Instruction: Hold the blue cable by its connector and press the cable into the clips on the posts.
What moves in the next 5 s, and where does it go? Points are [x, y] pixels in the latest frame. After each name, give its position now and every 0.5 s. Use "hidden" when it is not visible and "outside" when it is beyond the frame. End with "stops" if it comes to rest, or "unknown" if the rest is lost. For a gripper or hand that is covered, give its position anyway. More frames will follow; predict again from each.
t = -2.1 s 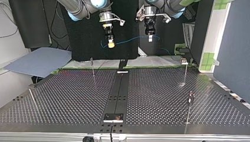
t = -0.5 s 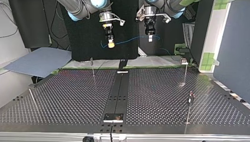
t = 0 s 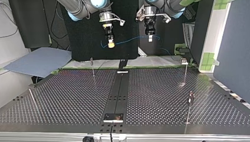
blue cable: [141, 37] [141, 37] [141, 35] [144, 35] [143, 37] [144, 42] [146, 49] [149, 56] [153, 59] [157, 61] [163, 66]
robot's left gripper: [150, 41] [150, 41] [150, 39] [150, 37] [149, 40] [152, 44] [158, 49] [164, 55] [175, 62] [182, 66] [187, 72]
robot's right gripper: [112, 45] [112, 45] [115, 45] [124, 40] [122, 43] [121, 50] [124, 60] [126, 66] [126, 66] [127, 69] [132, 75]

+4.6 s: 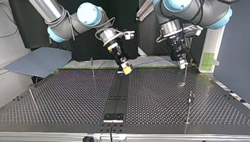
blue cable: [158, 61] [164, 68] [170, 75] [175, 81] [177, 85] [179, 88] [181, 91] [180, 97] [181, 99] [182, 100] [180, 99]
robot's left gripper: [183, 67] [189, 73] [196, 81] [205, 87] [207, 95] [213, 99] [217, 109] [215, 114] [216, 117] [219, 116] [213, 114]
robot's right gripper: [129, 70] [132, 77] [135, 87] [137, 87] [139, 88] [137, 90] [133, 96] [127, 104] [131, 107] [130, 111] [130, 111]

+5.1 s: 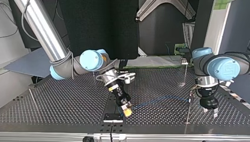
robot's left gripper: [211, 113] [203, 108] [201, 96] [197, 86] [200, 86] [192, 84] [192, 85] [192, 84] [185, 86] [175, 96] [176, 110]

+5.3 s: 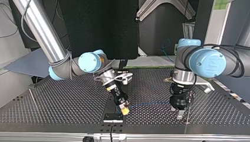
blue cable: [180, 103] [179, 102] [179, 102] [178, 102] [177, 101] [174, 94] [171, 88] [169, 83] [167, 80] [166, 78] [166, 75]
robot's left gripper: [177, 114] [175, 110] [172, 107] [175, 109] [172, 110] [165, 100] [153, 86] [144, 73] [142, 70] [137, 68] [136, 65]
robot's right gripper: [127, 109] [127, 109] [127, 109] [127, 109] [127, 109] [123, 103] [117, 97] [112, 92] [112, 78] [112, 64] [109, 53]

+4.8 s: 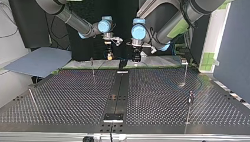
blue cable: [166, 78] [166, 71] [162, 67] [160, 67] [160, 65] [160, 64] [159, 64] [158, 65] [157, 67] stops
robot's left gripper: [136, 66] [134, 62] [128, 57] [120, 54] [115, 52] [111, 55] [109, 56] [108, 56] [106, 58] [105, 57] [103, 58]
robot's right gripper: [111, 57] [104, 50] [96, 53] [85, 55] [77, 46] [77, 51] [77, 53] [75, 57] [73, 60] [71, 62] [70, 63]

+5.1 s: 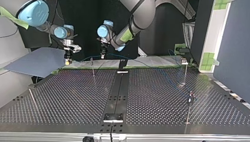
robot's left gripper: [103, 58] [103, 60] [102, 64] [101, 69] [104, 71] [104, 71] [104, 70] [102, 68] [102, 64] [98, 57] [95, 58]
robot's right gripper: [69, 63] [68, 64] [68, 67] [71, 71] [73, 73] stops

